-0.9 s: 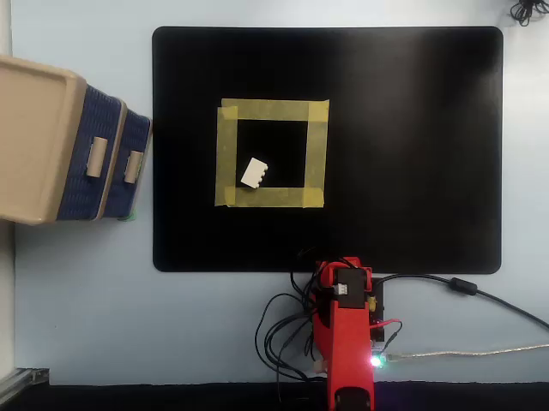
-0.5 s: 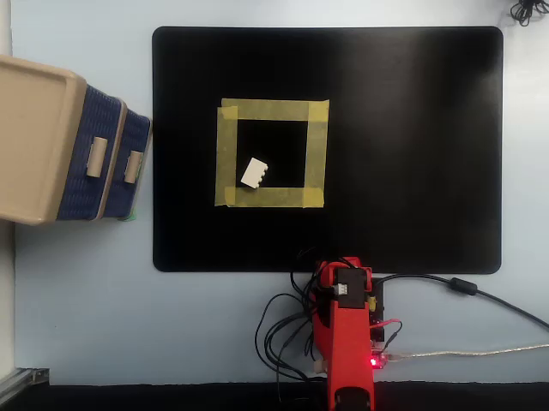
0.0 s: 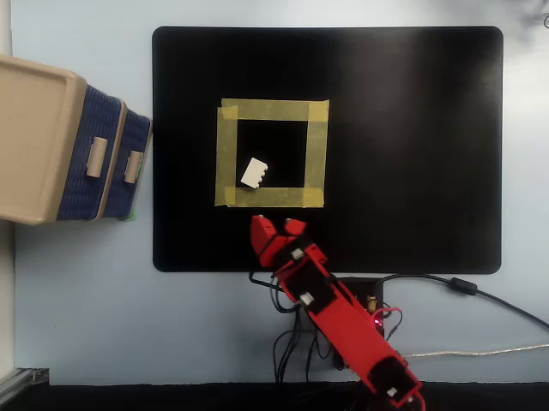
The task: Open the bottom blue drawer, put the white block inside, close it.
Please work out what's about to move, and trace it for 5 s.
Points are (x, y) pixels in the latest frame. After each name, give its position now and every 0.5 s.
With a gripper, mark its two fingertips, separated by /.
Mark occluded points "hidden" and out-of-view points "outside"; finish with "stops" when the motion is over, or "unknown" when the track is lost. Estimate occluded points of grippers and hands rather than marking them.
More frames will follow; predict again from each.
bottom blue drawer: (94, 157) (94, 157) (95, 157) (107, 160) (154, 172) stops
white block: (254, 173) (254, 173) (254, 173) (254, 173) (254, 173) (254, 173) (254, 173) hidden hidden (200, 162) (154, 186)
red robot gripper: (256, 216)/(289, 220) (182, 189)/(207, 189) (124, 166)/(142, 163) (138, 167)/(154, 166) (191, 186)/(206, 185) (225, 184)/(246, 175) (246, 182)/(269, 169) (247, 180)/(264, 169) (236, 166)/(257, 164) (181, 160)/(212, 166) (149, 182)/(185, 189)

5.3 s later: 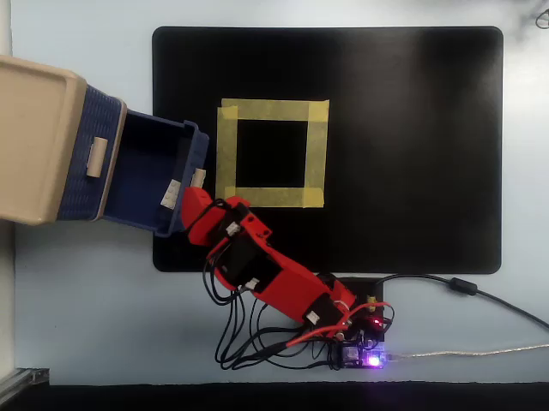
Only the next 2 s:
bottom blue drawer: (154, 172) (137, 168) (104, 159) (93, 157) (93, 157)
red robot gripper: (189, 188)/(230, 198) (223, 187)/(230, 182) (152, 176)/(158, 171) (191, 202)/(197, 198) (309, 263)/(317, 262)

